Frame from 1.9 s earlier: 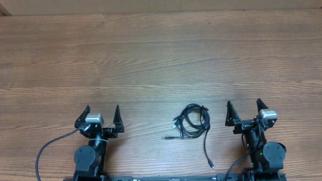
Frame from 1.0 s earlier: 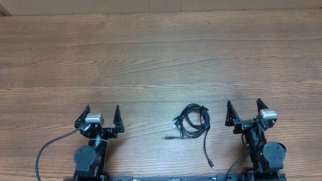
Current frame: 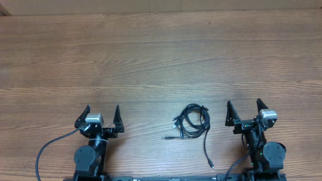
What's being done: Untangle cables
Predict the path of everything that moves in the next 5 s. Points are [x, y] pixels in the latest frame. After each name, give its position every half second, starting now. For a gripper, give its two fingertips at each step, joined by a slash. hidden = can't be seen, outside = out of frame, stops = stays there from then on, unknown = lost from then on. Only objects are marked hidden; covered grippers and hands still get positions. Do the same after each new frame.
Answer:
robot's left gripper: [90, 106]/[117, 106] [90, 106]/[117, 106] [90, 106]/[117, 106] [90, 106]/[117, 106] [90, 106]/[117, 106] [90, 106]/[117, 106] [90, 106]/[117, 106] [90, 107]/[117, 107] [90, 108]/[117, 108] [92, 109]/[118, 110] [92, 111]/[119, 113]

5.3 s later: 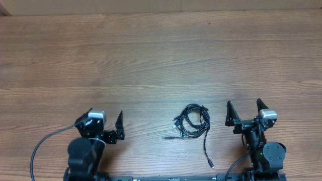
robot's left gripper: [94, 109]/[121, 112] [105, 102]/[129, 108] [122, 100]/[142, 111] [129, 101]/[147, 114] [130, 102]/[149, 115] [138, 99]/[156, 113] [159, 95]/[175, 111] [171, 99]/[187, 116] [171, 101]/[189, 113] [176, 103]/[195, 116] [172, 105]/[190, 116]

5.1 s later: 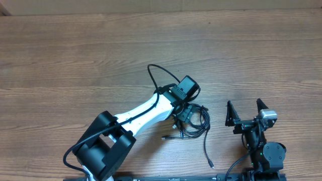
tangled black cable bundle: [193, 124] [193, 124] [193, 124] [193, 125] [195, 114] [193, 103] [197, 95] [205, 88] [212, 88] [215, 95] [206, 104]
robot's left gripper: [171, 106]/[187, 114] [173, 104]/[190, 112] [178, 108]/[188, 113] [185, 112]/[185, 113] [188, 103]/[189, 103] [186, 87]/[186, 87] [186, 84]/[187, 85] [208, 66]/[208, 67] [215, 72]/[216, 72] [216, 71]/[216, 71] [210, 77]/[210, 78]
robot's right gripper: [231, 102]/[257, 100] [231, 102]/[257, 100] [231, 102]/[257, 100] [231, 102]/[257, 100] [231, 102]/[257, 100] [231, 102]/[257, 100] [233, 101]/[259, 100] [238, 98]/[262, 99] [250, 108]/[271, 112] [243, 105]/[259, 107] [249, 103]/[251, 109]

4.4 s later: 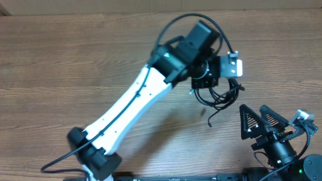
tangled black cable bundle: [217, 93] [208, 102] [200, 112] [195, 119] [193, 122] [195, 132] [197, 136] [200, 133] [206, 127] [213, 119] [218, 114]
robot's left gripper: [219, 73]/[219, 74] [210, 74]/[209, 74] [206, 97]/[206, 97] [200, 95]/[200, 96] [203, 106]/[203, 107] [204, 110]/[203, 111] [209, 118]/[209, 119] [212, 117]/[211, 117] [224, 112]/[224, 112] [232, 115]/[232, 115] [237, 98]/[237, 99]
robot's right gripper: [243, 105]/[261, 106] [250, 103]/[251, 110] [241, 107]/[258, 104] [222, 127]/[237, 111] [215, 141]/[228, 119] [212, 151]/[222, 128] [213, 150]/[219, 135] [215, 144]/[215, 144] [215, 146]/[215, 146] [221, 131]/[221, 131] [225, 126]/[225, 126]

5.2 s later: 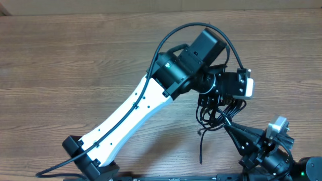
tangled black cable bundle: [218, 114] [219, 114] [219, 106] [220, 104] [221, 102] [222, 98] [213, 77] [211, 74] [220, 80] [212, 75] [204, 72]
robot's left gripper: [236, 98]/[236, 98] [235, 97]/[235, 97] [232, 92]/[232, 92] [232, 85]/[232, 85] [229, 87]/[229, 87] [230, 84]/[230, 85] [208, 58]/[208, 58] [206, 60]/[206, 60] [218, 67]/[218, 67] [192, 54]/[192, 54] [196, 59]/[197, 60]
robot's right gripper: [227, 122]/[227, 122] [233, 116]/[233, 116] [232, 113]/[232, 113] [232, 106]/[232, 106] [233, 97]/[233, 97] [231, 95]/[231, 95] [227, 98]/[230, 98] [225, 92]/[238, 92] [231, 95]/[237, 94] [242, 98]/[243, 98] [233, 92]/[250, 93]

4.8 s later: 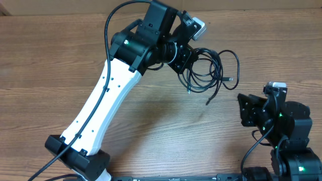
tangled black cable bundle: [205, 71] [203, 74] [203, 78] [205, 84] [201, 85] [196, 76] [197, 68] [204, 73] [210, 81] [208, 85] [208, 89]
robot's left gripper: [196, 58]/[196, 58] [193, 58]/[193, 58] [204, 73]/[204, 73] [201, 69]/[201, 70] [197, 71]/[197, 72] [196, 61]/[196, 61] [188, 52]/[188, 52] [201, 61]/[201, 61] [207, 66]/[207, 66] [182, 56]/[204, 69] [177, 51]/[192, 70]
robot's right gripper: [240, 96]/[248, 96] [228, 92]/[245, 92] [231, 84]/[251, 85] [253, 92]/[256, 93] [244, 86]/[269, 98] [214, 83]/[232, 81] [208, 87]/[222, 79] [208, 85]/[222, 78] [215, 80]/[215, 80] [217, 80]/[217, 80] [223, 80]/[223, 80]

